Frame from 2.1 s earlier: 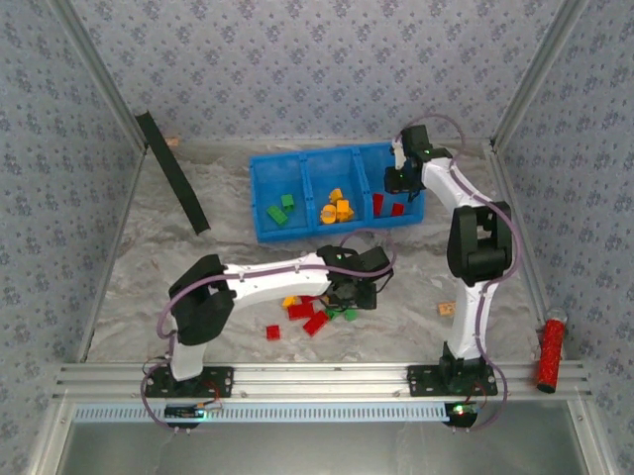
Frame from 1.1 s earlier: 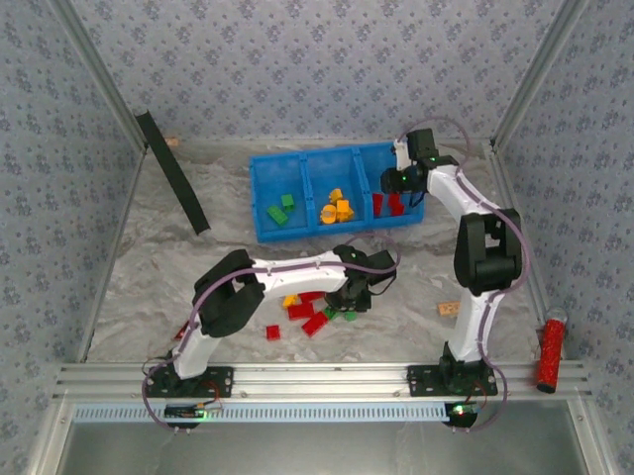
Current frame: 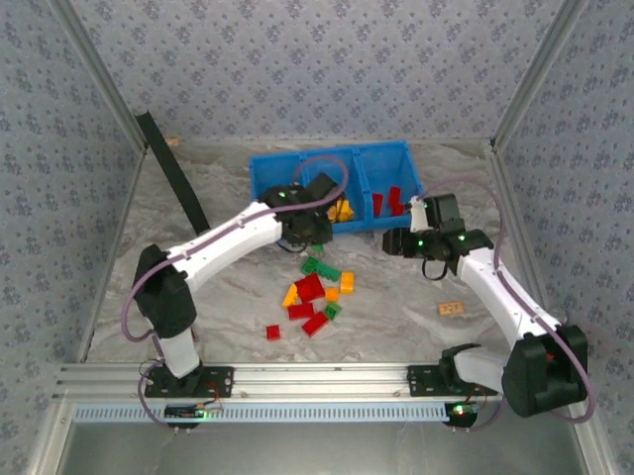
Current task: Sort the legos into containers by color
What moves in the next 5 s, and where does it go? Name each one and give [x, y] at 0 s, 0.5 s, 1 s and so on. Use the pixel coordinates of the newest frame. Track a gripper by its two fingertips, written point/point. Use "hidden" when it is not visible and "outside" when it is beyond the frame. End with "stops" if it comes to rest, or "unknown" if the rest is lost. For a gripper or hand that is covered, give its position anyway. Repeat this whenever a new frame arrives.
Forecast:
small green brick: [317, 246] [305, 233] [294, 219] [289, 215] [290, 217] stops
small green brick: [332, 311] [332, 311] [332, 311] [332, 311] [331, 311] [331, 312] [332, 312] hidden [275, 212] [273, 212] [270, 213]
robot's left gripper: [311, 237]/[319, 236] [284, 198]/[291, 197] [278, 194]/[285, 193] [275, 201]/[293, 198] [276, 195]/[294, 192] [270, 184]/[289, 181] [257, 190]/[278, 187] [242, 255]/[263, 252] [259, 315]/[280, 314] [265, 326]/[287, 326] [265, 331]/[285, 330]
robot's right gripper: [385, 242]/[401, 243] [358, 285]/[379, 292] [342, 304]/[364, 315] [329, 301]/[351, 313] [323, 305]/[345, 317] [325, 306]/[339, 313] [328, 307]/[338, 310] [299, 236]/[309, 235] [280, 208]/[289, 205] [281, 214]/[290, 209] [277, 214]/[291, 207]

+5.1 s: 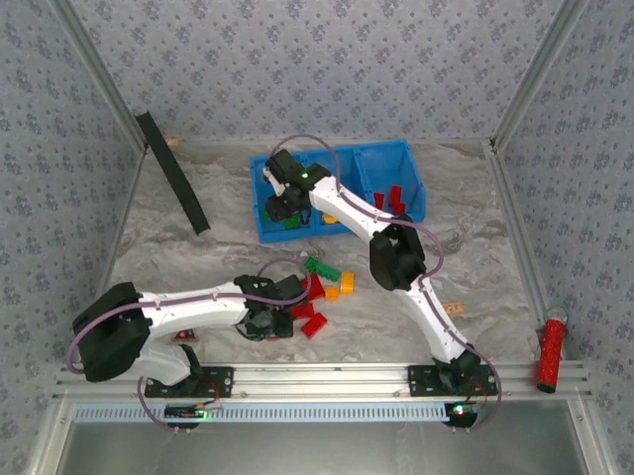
blue three-compartment bin: [339, 190] [339, 190] [339, 190] [339, 190] [339, 190] [339, 190] [331, 190] [321, 190] stops
red rectangular brick: [395, 195] hidden hidden hidden hidden hidden hidden hidden hidden [377, 205] [377, 205]
small green brick: [292, 221] [292, 221] [292, 221] [292, 221] [292, 221] [292, 221] [283, 218] [272, 214] hidden hidden [267, 212]
small green brick: [269, 213] [269, 213] [269, 213] [269, 213] [269, 213] [269, 213] [263, 208] [254, 203] stops
small red square brick: [272, 332] hidden hidden hidden hidden hidden hidden hidden hidden [371, 221] [371, 221]
robot's left gripper: [265, 332]/[284, 331] [267, 335]/[277, 334] [339, 253]/[350, 256] [389, 204]/[399, 207] [382, 192]/[391, 195] [385, 192]/[394, 194] [370, 213]/[379, 216] [364, 215]/[375, 219] [364, 209]/[377, 213] [334, 213]/[347, 219] [267, 275]/[288, 283]
robot's right gripper: [277, 213]/[290, 206] [283, 186]/[300, 178] [388, 226]/[412, 225] [403, 281]/[427, 289] [397, 294]/[417, 305] [395, 295]/[416, 306] [395, 296]/[416, 306] [395, 296]/[416, 306] [393, 296]/[414, 306] [386, 299]/[407, 306] [351, 292]/[373, 293]

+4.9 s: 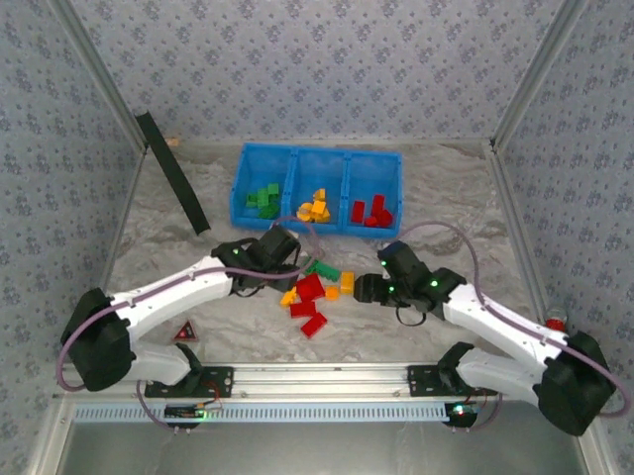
yellow rectangular brick: [288, 295] hidden hidden hidden hidden hidden hidden hidden [337, 196] stops
robot's left gripper: [271, 266]/[290, 274] [274, 286]/[295, 294] [281, 292]/[295, 298] [278, 287]/[285, 289] [308, 207]/[315, 209] [322, 197]/[329, 199] [319, 196]/[333, 199] [316, 196]/[335, 200] [309, 176]/[330, 182] [286, 259]/[306, 269] [293, 298]/[311, 309]
robot's right gripper: [359, 291]/[381, 293] [331, 302]/[353, 301] [330, 306]/[353, 306] [323, 322]/[347, 321] [315, 336]/[347, 316] [305, 338]/[332, 312] [301, 339]/[329, 315] [308, 332]/[326, 318] [325, 312]/[343, 302] [375, 233]/[395, 231] [365, 191]/[383, 187]

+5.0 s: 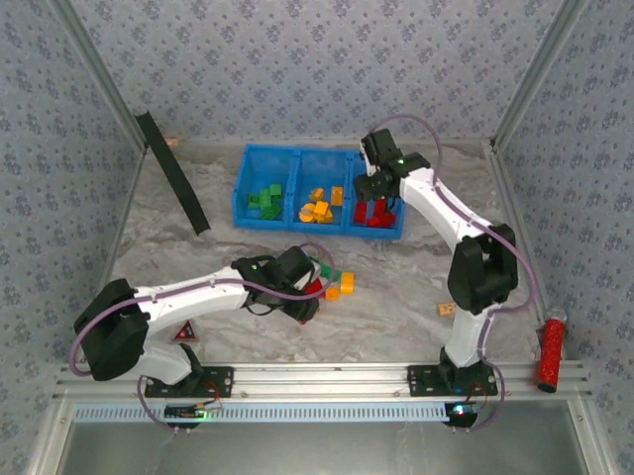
red rectangular brick: [308, 312] hidden hidden hidden hidden [361, 239] [384, 199] hidden hidden [374, 208] [374, 208]
robot's left gripper: [292, 298]/[311, 309] [299, 305]/[317, 316] [298, 308]/[316, 319] [299, 314]/[312, 322] [308, 311]/[315, 315] [357, 246]/[364, 250] [369, 205]/[376, 208] [366, 207]/[375, 211] [369, 205]/[382, 209] [365, 190]/[379, 197] [321, 195]/[336, 203]
robot's right gripper: [365, 192]/[383, 188] [368, 191]/[385, 187] [365, 192]/[383, 185] [365, 190]/[387, 181] [364, 187]/[387, 178] [402, 185]/[435, 184] [413, 254]/[443, 262] [401, 283]/[429, 292] [378, 285]/[404, 289] [348, 280]/[373, 283] [340, 280]/[362, 283]

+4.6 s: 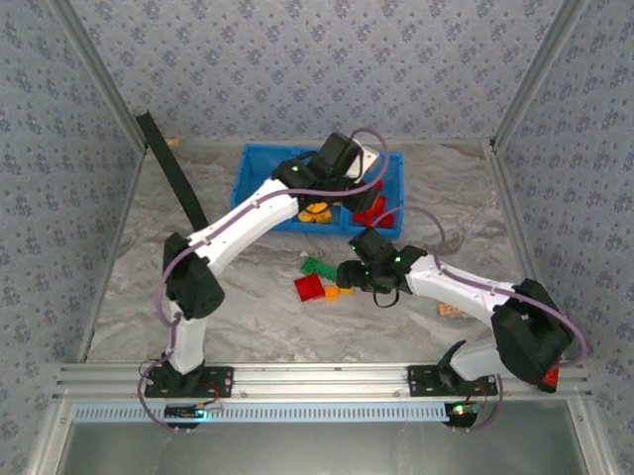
yellow curved brick: [347, 282] hidden hidden hidden hidden hidden hidden hidden [318, 191] stops
robot's left gripper: [356, 189]/[370, 197] [314, 196]/[329, 204] [287, 216]/[303, 224] [286, 285]/[305, 288] [299, 306]/[320, 304] [310, 310]/[332, 306] [325, 303]/[347, 298] [319, 304]/[340, 299] [323, 297]/[341, 292] [322, 287]/[334, 283] [328, 295]/[338, 293]
robot's right gripper: [344, 279]/[368, 282] [340, 282]/[362, 284] [348, 285]/[359, 285] [343, 237]/[353, 236] [324, 195]/[333, 192] [318, 192]/[327, 187] [317, 186]/[329, 179] [330, 170]/[343, 164] [383, 158]/[398, 154] [389, 186]/[404, 183] [400, 184]/[416, 182]

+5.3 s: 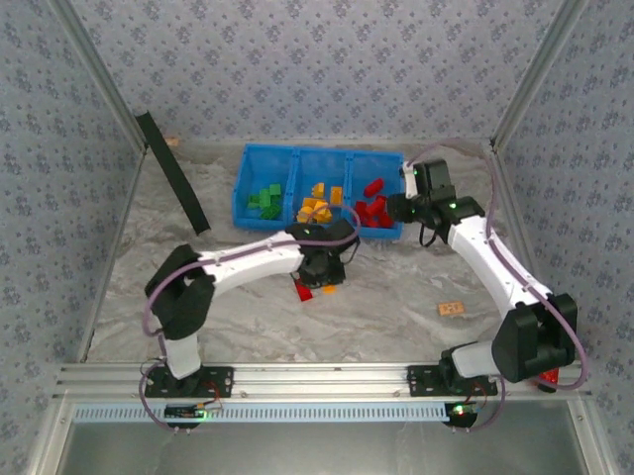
small yellow square brick: [329, 287] hidden [332, 202] [333, 205] [334, 207] hidden [334, 207] hidden hidden hidden [334, 207]
green rectangular brick: hidden [327, 267] [327, 267] [326, 266] [328, 266] [310, 211] [266, 167] hidden [253, 204] [258, 201] [263, 199]
robot's left gripper: [323, 282]/[333, 280] [304, 198]/[314, 194] [318, 186]/[327, 183] [318, 192]/[333, 188] [313, 177]/[331, 172] [235, 194]/[256, 186] [201, 250]/[224, 239] [189, 272]/[213, 260] [197, 278]/[221, 264] [241, 268]/[268, 259] [282, 251]/[308, 241]
robot's right gripper: [393, 205]/[409, 203] [345, 257]/[362, 247] [328, 280]/[344, 264] [326, 278]/[338, 265] [332, 276]/[337, 270] [315, 223]/[320, 218] [272, 178]/[277, 173] [267, 191]/[271, 185] [264, 203]/[268, 191] [290, 174]/[299, 159] [357, 199]/[377, 186]

